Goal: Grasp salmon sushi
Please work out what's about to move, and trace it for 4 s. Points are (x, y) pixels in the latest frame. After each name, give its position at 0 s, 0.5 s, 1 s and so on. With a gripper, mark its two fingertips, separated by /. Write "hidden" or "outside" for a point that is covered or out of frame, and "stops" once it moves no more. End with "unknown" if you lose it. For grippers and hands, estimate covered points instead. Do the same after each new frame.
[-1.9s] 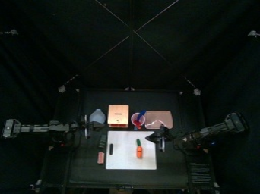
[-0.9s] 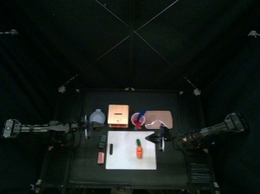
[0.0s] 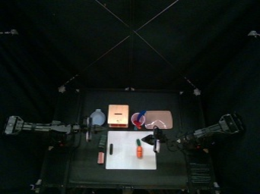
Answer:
robot's left gripper: (106, 131)/(106, 131) (110, 131)/(110, 131) (111, 129)/(111, 129) (105, 123)/(105, 123) (103, 128)/(103, 128) (102, 134)/(104, 135) (100, 142)/(104, 144) (97, 148)/(105, 150) (97, 154)/(106, 156)

